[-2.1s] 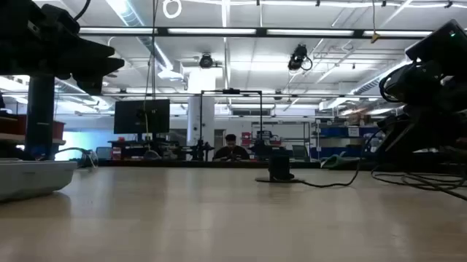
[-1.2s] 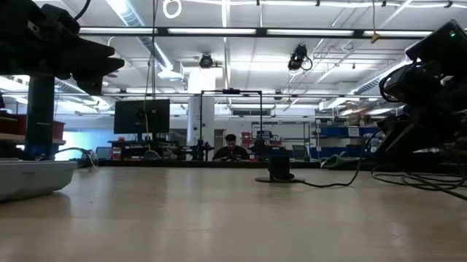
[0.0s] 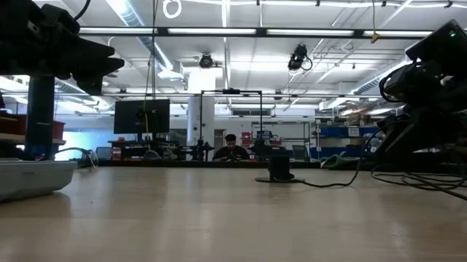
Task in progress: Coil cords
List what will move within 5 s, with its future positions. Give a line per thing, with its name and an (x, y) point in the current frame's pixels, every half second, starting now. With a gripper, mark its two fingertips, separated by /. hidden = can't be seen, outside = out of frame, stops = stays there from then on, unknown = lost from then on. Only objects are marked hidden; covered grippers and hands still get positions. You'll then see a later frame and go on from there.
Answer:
robot's right gripper: (385, 154)/(375, 155) (385, 154)/(375, 155) (385, 154)/(375, 155) (385, 154)/(375, 155) (385, 154)/(375, 155) (385, 154)/(375, 155) (385, 154)/(375, 155) (385, 154)/(375, 155) (385, 154)/(375, 155) (385, 154)/(375, 154) (363, 130)/(365, 142)

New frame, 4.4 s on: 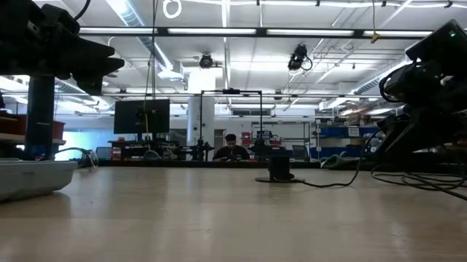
black spool: (279, 170) (279, 170) (279, 170) (279, 170) (279, 168) (278, 167) (270, 169) (260, 172) (260, 172) (260, 172) (250, 167)
black cord: (394, 174) (394, 174) (394, 174) (394, 174) (394, 174) (394, 174) (392, 174) (390, 174) (390, 174) (390, 174) (384, 174)
robot's right gripper: (385, 154)/(375, 155) (363, 131)/(366, 143) (358, 122)/(360, 134) (338, 94)/(338, 105) (302, 112)/(304, 121) (286, 150)/(290, 162) (279, 153)/(280, 154) (274, 146)/(274, 146) (302, 153)/(302, 153) (300, 165)/(300, 165) (245, 166)/(245, 166)

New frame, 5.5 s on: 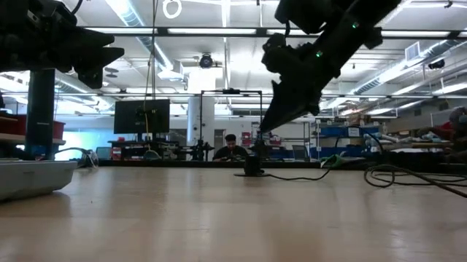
black spool: (252, 167) (249, 167) (239, 167) (228, 167) (217, 159) (229, 135) (235, 117) (232, 113) (231, 111) (230, 109) (229, 107)
robot's left gripper: (124, 52)/(114, 40) (124, 53)/(114, 41) (124, 53)/(114, 41) (124, 53)/(114, 41) (124, 53)/(114, 41) (124, 53)/(114, 41) (124, 53)/(114, 41) (124, 53)/(114, 41) (124, 44)/(115, 31) (127, 34)/(129, 23) (168, 86)/(174, 84)
robot's right gripper: (264, 128)/(265, 129) (268, 153)/(278, 158) (252, 150)/(266, 160) (238, 149)/(248, 162) (222, 149)/(223, 150) (232, 117)/(232, 117) (237, 107)/(237, 107) (236, 105)/(236, 105) (236, 104)/(236, 104) (234, 102)/(234, 102) (233, 97)/(233, 97)

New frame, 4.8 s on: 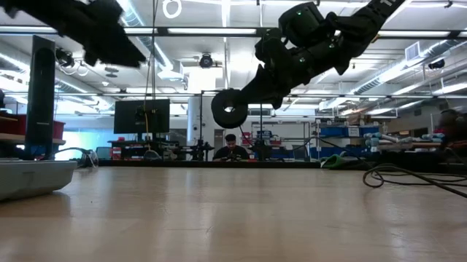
black spool: (229, 108) (229, 104) (226, 96) (222, 87) (220, 81) (221, 82) (221, 81) (217, 82) (192, 81) (179, 92) (175, 116)
black cord: (375, 168) (374, 167) (372, 168) (369, 169) (367, 170) (367, 170) (367, 170) (366, 171) (352, 165) (340, 162) (331, 164)
robot's left gripper: (144, 70)/(149, 65) (191, 101)/(194, 93) (197, 97)/(199, 87) (201, 89)/(201, 77) (211, 95)/(212, 84) (215, 86)/(215, 79) (215, 79)/(215, 79) (213, 81)/(213, 81) (183, 85)/(183, 85) (172, 94)/(172, 94) (167, 118)/(167, 118)
robot's right gripper: (234, 100)/(234, 100) (234, 95)/(234, 96) (233, 87)/(233, 88) (227, 76)/(227, 76) (227, 74)/(227, 74) (227, 75)/(227, 75) (227, 74)/(227, 75) (231, 77)/(231, 81) (262, 90)/(262, 94) (261, 115)/(262, 120) (235, 123)/(236, 126)

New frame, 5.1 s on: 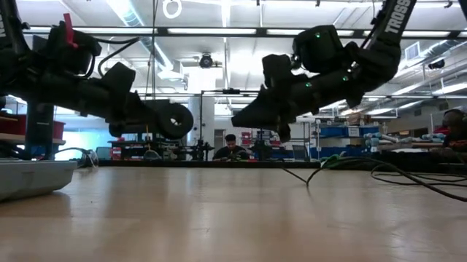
black spool: (174, 121) (172, 126) (171, 127) (174, 115) (176, 112) (176, 111) (177, 101) (178, 89) (179, 85) (180, 93) (179, 95)
black cord: (329, 164) (326, 162) (321, 159) (320, 159) (316, 159) (314, 164) (314, 167) (315, 169) (314, 164) (310, 149) (307, 145)
robot's left gripper: (166, 121)/(166, 121) (163, 125)/(163, 125) (161, 127)/(161, 127) (166, 111)/(166, 111) (167, 110)/(167, 110) (167, 110)/(167, 110) (170, 89)/(170, 89) (170, 83)/(170, 83) (170, 90)/(170, 90) (171, 98)/(171, 98) (172, 91)/(172, 91)
robot's right gripper: (232, 120)/(233, 122) (231, 138)/(231, 138) (222, 123)/(223, 124) (224, 128)/(232, 132) (212, 154)/(222, 157) (223, 166)/(230, 167) (229, 169)/(234, 169) (218, 154)/(220, 154) (230, 143)/(230, 143) (206, 68)/(206, 68) (160, 93)/(160, 93)

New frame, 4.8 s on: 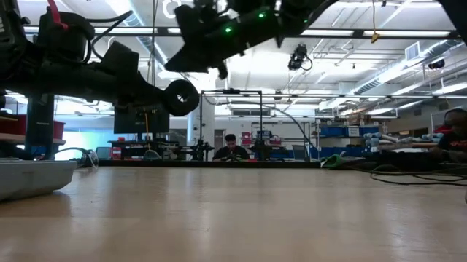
black spool: (180, 98) (178, 92) (177, 86) (176, 87) (175, 92) (182, 90) (199, 85) (209, 86) (207, 97) (204, 99) (205, 90)
black cord: (307, 140) (307, 152) (306, 163) (306, 167) (306, 168) (309, 169) (313, 172) (317, 164) (315, 162) (313, 177) (317, 178)
robot's left gripper: (172, 97)/(172, 97) (173, 83)/(173, 83) (167, 84)/(167, 84) (166, 89)/(166, 89) (166, 93)/(166, 93) (171, 96)/(171, 96) (194, 81)/(194, 81) (200, 88)/(200, 88) (198, 97)/(198, 97) (197, 93)/(197, 93) (195, 89)/(195, 89)
robot's right gripper: (166, 71)/(166, 71) (170, 115)/(171, 115) (183, 137)/(185, 137) (197, 153)/(199, 153) (200, 160)/(201, 160) (216, 153)/(217, 154) (248, 144)/(249, 145) (253, 127)/(253, 127) (225, 81)/(225, 81) (189, 98)/(189, 99) (198, 129)/(200, 130)

